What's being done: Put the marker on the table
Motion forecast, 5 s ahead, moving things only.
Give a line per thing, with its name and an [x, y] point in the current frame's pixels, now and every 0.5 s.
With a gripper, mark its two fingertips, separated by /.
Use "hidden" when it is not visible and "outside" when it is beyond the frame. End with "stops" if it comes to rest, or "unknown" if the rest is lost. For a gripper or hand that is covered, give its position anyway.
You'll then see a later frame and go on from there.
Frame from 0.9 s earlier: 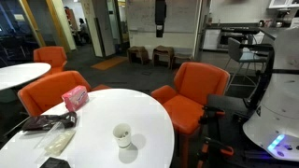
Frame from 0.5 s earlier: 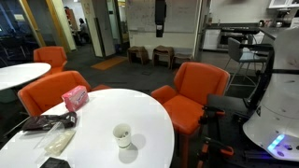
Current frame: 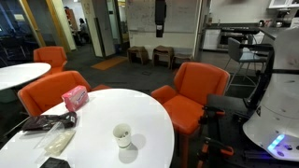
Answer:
gripper: [160, 33]/[158, 37] [152, 57]/[150, 64] [148, 80]/[144, 90] [146, 95]/[140, 107] [137, 109]/[130, 123] [134, 113]/[126, 127] [133, 116]/[127, 128] [127, 126]/[124, 130] [124, 127]/[119, 135] [124, 130]/[120, 136] [126, 129]/[120, 137]

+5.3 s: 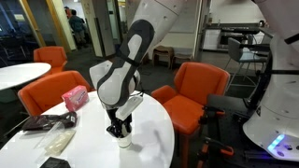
marker with black cap: [125, 139] [125, 138] [122, 135] [118, 130] [115, 129] [112, 128] [108, 148] hidden hidden hidden [114, 163]
gripper: [128, 132]/[122, 139] [127, 136]/[125, 139] [125, 135]/[123, 138] [121, 128]/[118, 131] [119, 120]/[117, 124] [114, 121]/[112, 125] [111, 139]/[110, 144] [109, 155]/[109, 160] [113, 153]/outside [108, 153]/outside [110, 139]/[101, 162]

